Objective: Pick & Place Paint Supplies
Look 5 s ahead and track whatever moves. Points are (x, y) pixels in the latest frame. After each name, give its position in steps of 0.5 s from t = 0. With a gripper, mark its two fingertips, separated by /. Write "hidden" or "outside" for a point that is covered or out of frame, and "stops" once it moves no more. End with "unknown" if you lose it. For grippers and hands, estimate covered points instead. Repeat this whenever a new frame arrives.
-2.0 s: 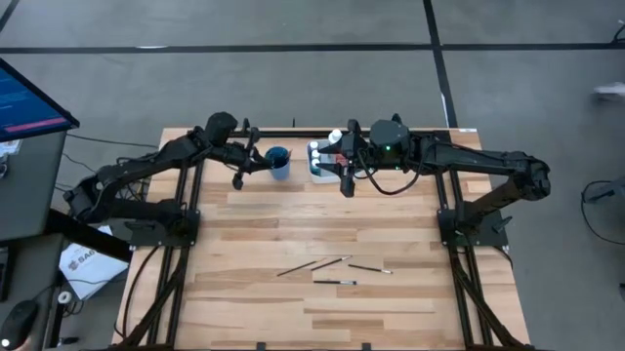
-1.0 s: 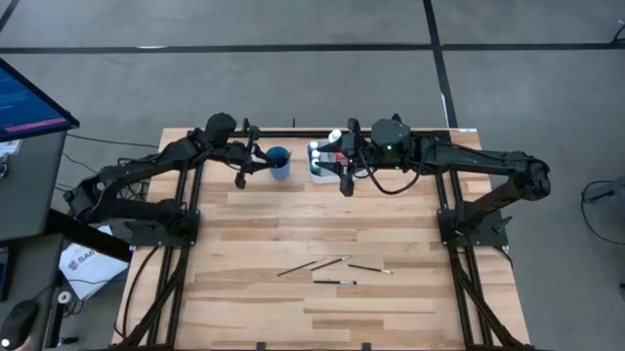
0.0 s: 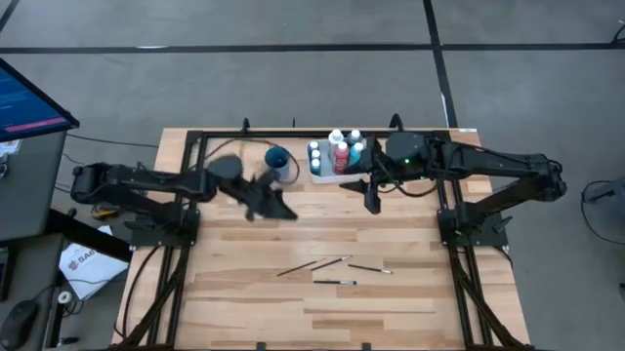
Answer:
robot's left gripper: (297, 216)/(295, 216) (298, 248)/(298, 248) (301, 254)/(301, 254) (314, 254)/(314, 254) (318, 252)/(318, 252) (321, 263)/(321, 263) (319, 259)/(320, 264) (319, 257)/(320, 263) (319, 259)/(319, 262) (315, 258)/(315, 258) (316, 196)/(316, 196)
robot's right gripper: (339, 185)/(341, 174) (343, 200)/(344, 188) (405, 168)/(403, 158) (435, 172)/(433, 163) (448, 177)/(444, 170) stops

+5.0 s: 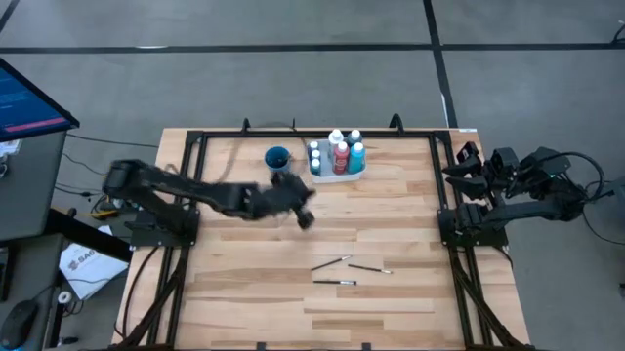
thin dark paintbrush: hidden hidden hidden (280, 147) hidden hidden (282, 160) stops
robot's left gripper: (316, 196)/(316, 196) (276, 130)/(276, 130) (280, 122)/(280, 122) (289, 128)/(289, 128) (293, 135)/(294, 136) (292, 147)/(297, 153) (308, 199)/(311, 206) (332, 231)/(335, 238) (345, 255)/(346, 262) (344, 252)/(346, 258) (345, 259)/(346, 265)

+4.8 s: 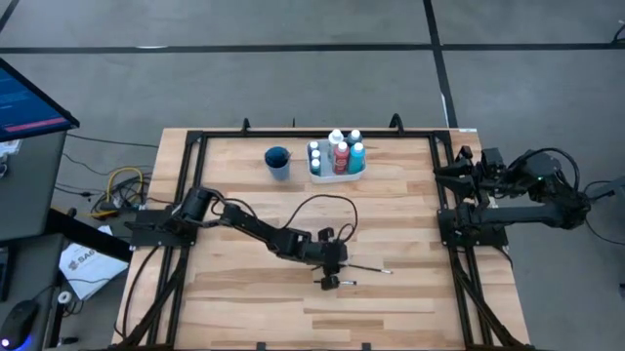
robot's left gripper: (345, 259)/(346, 265) (344, 258)/(345, 264) (314, 228)/(319, 231) (318, 248)/(323, 249) (314, 252)/(320, 252) (310, 213)/(312, 213) (292, 194)/(292, 194) (261, 210)/(261, 210) (223, 206)/(223, 206) (219, 200)/(219, 200) (217, 194)/(217, 194)
robot's right gripper: (434, 178)/(432, 172) (434, 178)/(432, 172) (434, 178)/(433, 172) (433, 180)/(431, 174) (430, 185)/(428, 179) (390, 200)/(391, 195) (347, 230)/(349, 225) (324, 247)/(327, 240) (311, 249)/(316, 237) stops

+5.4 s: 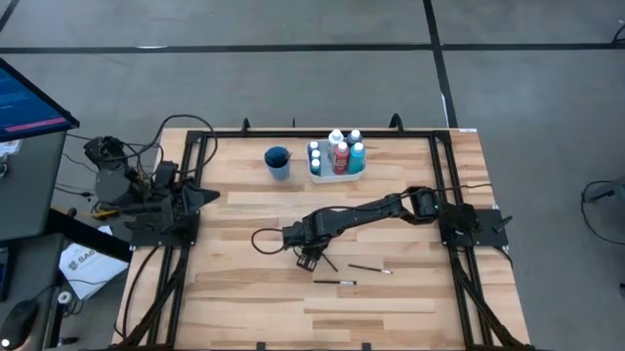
black paintbrush with silver ferrule: (325, 257) (319, 251) (313, 244) (315, 240) (316, 237) (318, 234) (319, 232) (318, 228) (311, 224) (296, 230) (293, 231)
robot's left gripper: (219, 195)/(219, 195) (210, 181)/(210, 181) (213, 183)/(213, 183) (230, 203)/(230, 203) (236, 214)/(236, 214) (236, 215)/(236, 215) (236, 218)/(236, 218) (236, 218)/(236, 218) (236, 216)/(236, 216) (233, 229)/(233, 229) (225, 234)/(225, 234)
robot's right gripper: (314, 251)/(319, 242) (319, 248)/(319, 248) (294, 235)/(294, 235) (311, 221)/(312, 219) (313, 227)/(316, 216) (302, 233)/(304, 223) (306, 232)/(308, 225) (310, 225)/(310, 225) (296, 212)/(296, 212) (274, 177)/(274, 177) (267, 218)/(268, 214)

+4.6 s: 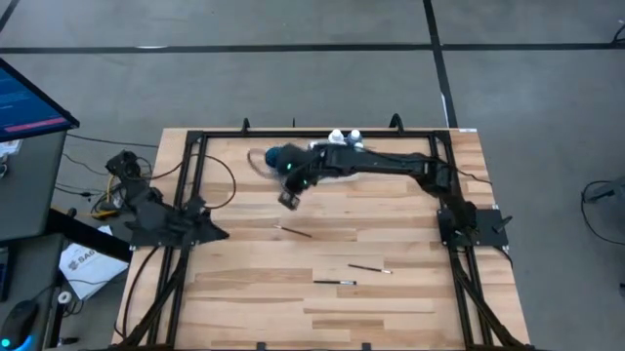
robot's right gripper: (282, 184)/(282, 184) (268, 222)/(270, 216) (272, 225)/(275, 216) (275, 228)/(277, 220) (281, 229)/(282, 228) (278, 221)/(278, 221) (266, 200)/(266, 200) (292, 202)/(293, 200) (283, 221)/(287, 213) (287, 228)/(291, 222) (313, 230)/(313, 230)

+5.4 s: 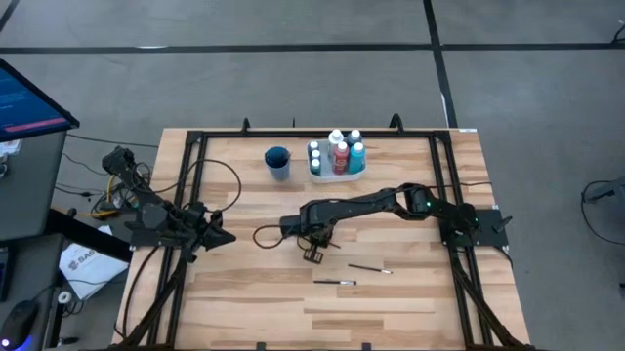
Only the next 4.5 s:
black paintbrush with silver ferrule: (323, 240) (318, 238) (314, 236) (309, 230) (305, 224) hidden hidden hidden hidden hidden
robot's right gripper: (324, 241)/(324, 241) (320, 238)/(320, 238) (314, 234)/(314, 234) (310, 233)/(310, 233) (302, 217)/(302, 217) (283, 188)/(283, 188) (273, 151)/(273, 151) (268, 143)/(268, 143) (266, 152)/(266, 152) (269, 157)/(271, 154)

